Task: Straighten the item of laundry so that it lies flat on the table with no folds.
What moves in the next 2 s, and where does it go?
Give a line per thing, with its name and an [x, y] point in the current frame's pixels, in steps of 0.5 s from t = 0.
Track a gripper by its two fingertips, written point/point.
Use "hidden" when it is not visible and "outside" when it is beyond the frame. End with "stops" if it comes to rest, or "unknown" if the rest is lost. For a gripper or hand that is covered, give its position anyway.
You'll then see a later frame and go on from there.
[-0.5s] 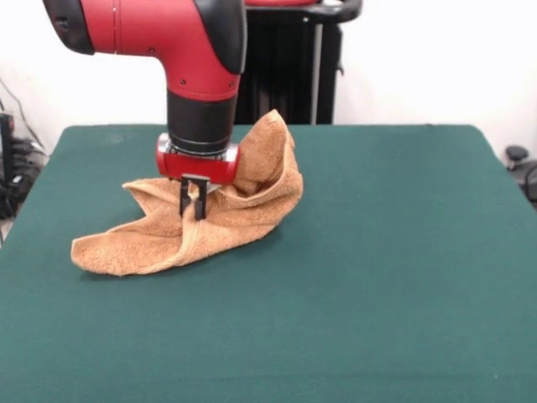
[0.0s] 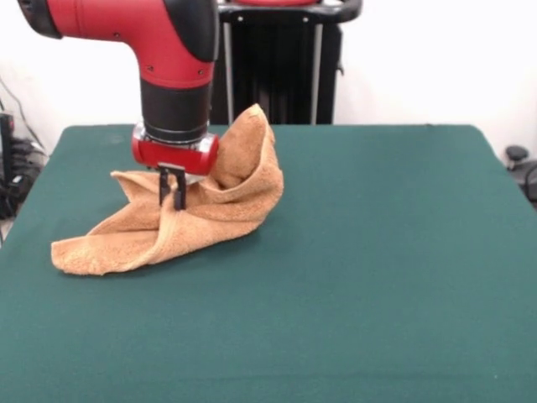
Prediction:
orange towel: [185, 207] [174, 204] [173, 196] [176, 188] [180, 183]
gripper: [176, 211]/[176, 211] [164, 207]/[163, 207] [164, 198]/[163, 198] [168, 188]/[167, 187] [173, 183]/[172, 182]

